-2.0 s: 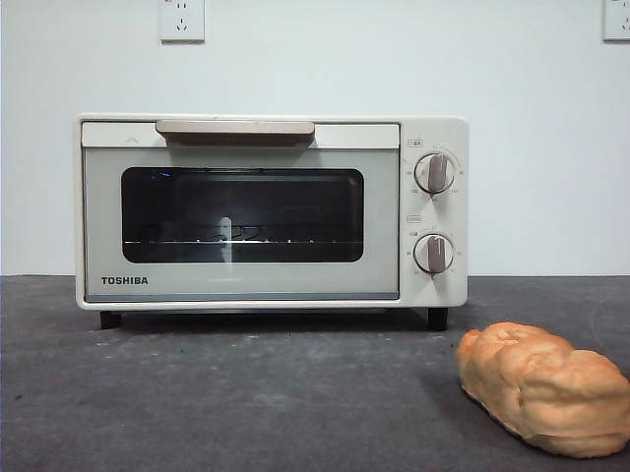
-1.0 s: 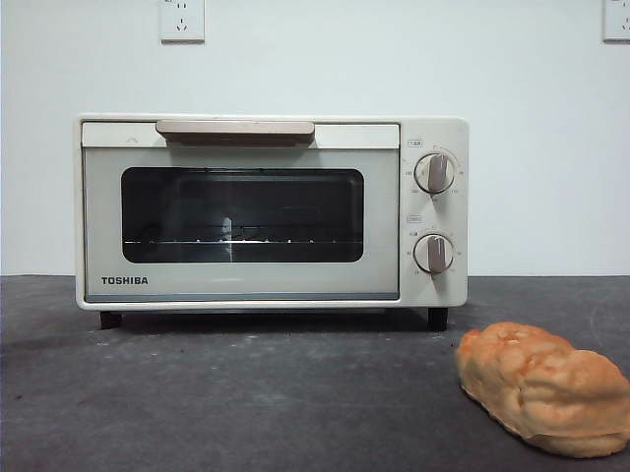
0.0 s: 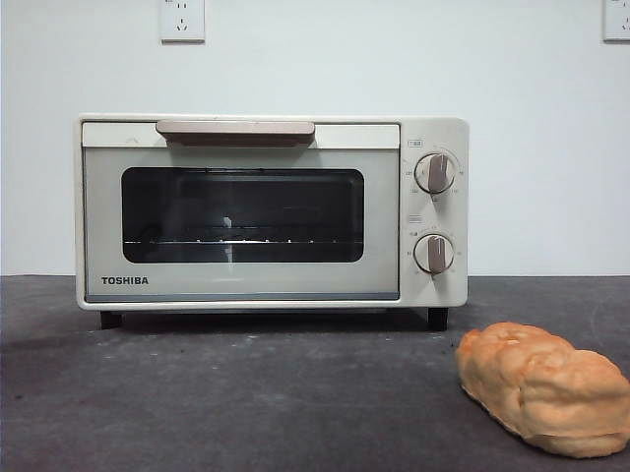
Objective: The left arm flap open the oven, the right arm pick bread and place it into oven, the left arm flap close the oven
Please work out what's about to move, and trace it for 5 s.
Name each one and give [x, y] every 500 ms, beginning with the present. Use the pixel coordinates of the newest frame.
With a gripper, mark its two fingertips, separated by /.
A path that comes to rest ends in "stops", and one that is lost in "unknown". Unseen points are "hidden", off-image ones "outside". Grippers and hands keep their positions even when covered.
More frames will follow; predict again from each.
golden bread loaf: [544, 389] [544, 389] [544, 389] [544, 389] [541, 377] [539, 213] [543, 74] [543, 70] [543, 70] [538, 65] [523, 65]
oven door with glass window: [241, 211] [241, 211] [241, 211] [241, 211] [241, 211] [241, 211] [241, 211] [241, 211] [235, 210] [226, 248] [226, 329]
left gripper: outside outside outside outside outside [71, 9]/[77, 3] [183, 79]/[189, 71] [215, 123]/[222, 117] [247, 131]/[254, 124] [211, 220]/[221, 211] [191, 215]/[202, 208]
right gripper: outside [607, 76]/[628, 98] [506, 287]/[612, 307] [458, 380]/[562, 377] [479, 376]/[558, 371] [478, 219]/[554, 214] [483, 90]/[557, 79] [484, 86]/[558, 75] [484, 87]/[558, 75] [476, 79]/[551, 68] [458, 78]/[534, 68]

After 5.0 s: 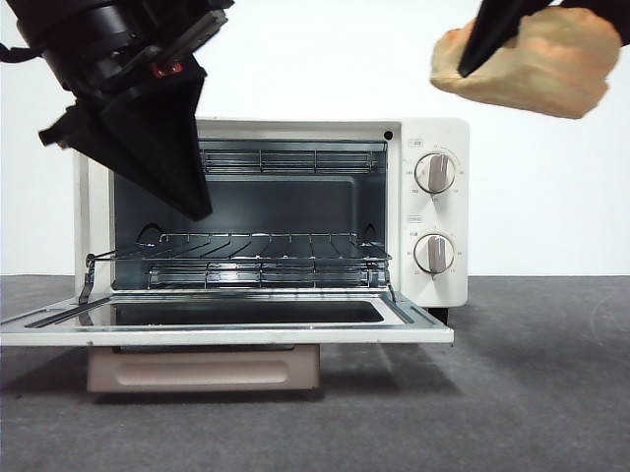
golden bread loaf: [529, 62] [392, 144] [301, 196] [304, 203] [308, 214] [305, 228] stops
left gripper: [198, 218]/[209, 211] [65, 151]/[77, 146] outside outside outside outside outside outside [19, 151]/[29, 142] [23, 209]/[33, 201] [16, 280]/[27, 272]
right gripper: [463, 75]/[539, 65] [345, 148]/[415, 140] [270, 194]/[328, 190] [278, 196]/[331, 199] [278, 208]/[336, 213] [274, 211]/[338, 222] [268, 193]/[340, 206] [261, 112]/[341, 128] [359, 16]/[439, 21] outside [563, 9]/[627, 27]

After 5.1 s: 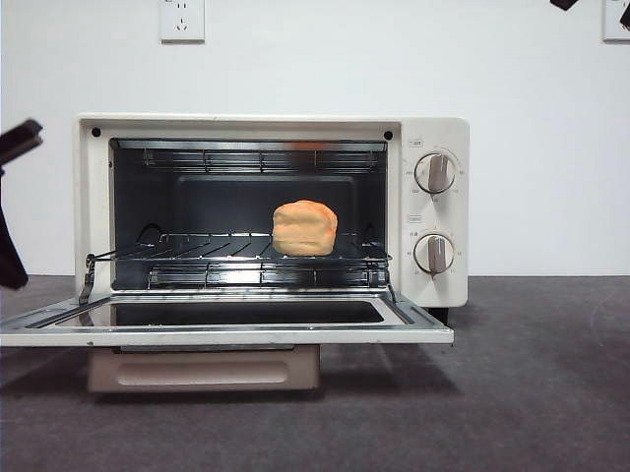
golden bread loaf: [305, 228] [306, 228] [307, 221] [309, 212] [307, 218] stops
oven door with glass window: [226, 329] [227, 329] [228, 300] [235, 234] [243, 211] stops
left gripper: [15, 288]/[26, 280] [27, 335]/[38, 327] [40, 325]/[48, 316] [71, 274]/[77, 265] [89, 213]/[93, 204] [66, 141]/[72, 132] outside outside outside outside outside
right gripper: [563, 9]/[627, 27] [609, 15]/[628, 34] [627, 18]/[628, 37] [627, 18]/[628, 37] [619, 14]/[628, 28] [579, 7]/[613, 0] [522, 25]/[549, 0] [498, 16]/[524, 0] [484, 10]/[510, 0] stops

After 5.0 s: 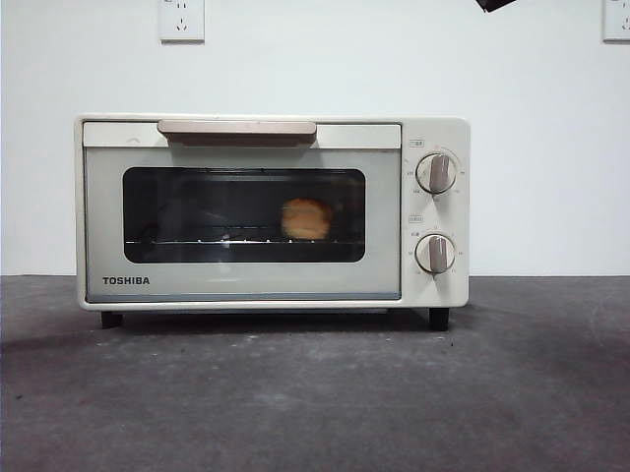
right gripper: [484, 10]/[510, 0] [484, 10]/[510, 0] [484, 10]/[510, 0] [484, 10]/[510, 0] [484, 10]/[510, 0] [484, 10]/[510, 0] [510, 5]/[536, 0] outside outside outside outside

